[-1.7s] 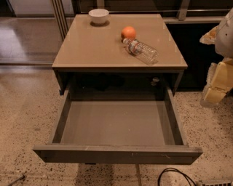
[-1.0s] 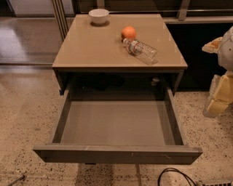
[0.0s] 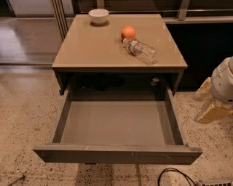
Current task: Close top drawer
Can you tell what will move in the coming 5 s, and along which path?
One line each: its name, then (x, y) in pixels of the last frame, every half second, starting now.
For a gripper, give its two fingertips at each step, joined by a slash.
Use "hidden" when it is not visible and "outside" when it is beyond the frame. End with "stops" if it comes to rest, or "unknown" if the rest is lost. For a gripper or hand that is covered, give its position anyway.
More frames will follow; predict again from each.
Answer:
robot gripper: (194, 98)/(197, 120) (195, 105)/(196, 113) (194, 115)/(195, 119) (179, 138)/(180, 141) (168, 151)/(169, 154) (162, 159)/(163, 162) (157, 163)/(157, 166) (151, 163)/(152, 167) (146, 164)/(146, 167) (140, 163)/(140, 166) (138, 158)/(139, 161)

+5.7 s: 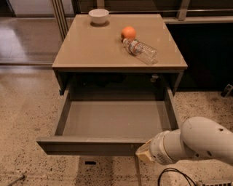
grey top drawer: (118, 116) (118, 112) (118, 111) (118, 108) (118, 101) (118, 101) (118, 95) (119, 93) (119, 92) (119, 91) (119, 88)
robot gripper: (136, 152)/(137, 154) (137, 145)/(137, 148) (137, 143)/(137, 145) (134, 140)/(135, 142) (132, 131)/(133, 133) (132, 126)/(133, 128) (130, 114)/(131, 117) (130, 111)/(131, 113) (129, 112)/(130, 114) (128, 111)/(128, 113) (127, 106)/(128, 108)

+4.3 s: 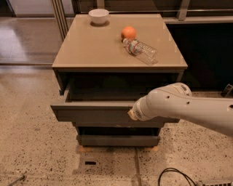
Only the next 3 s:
grey top drawer: (119, 92) (119, 89) (119, 87) (119, 86) (119, 85) (119, 82) (119, 80)
robot gripper: (128, 112)/(129, 114) (127, 107)/(128, 110) (127, 104)/(128, 106) (127, 102)/(128, 104) (127, 99)/(127, 101) (128, 95)/(129, 98) (129, 92)/(130, 94)

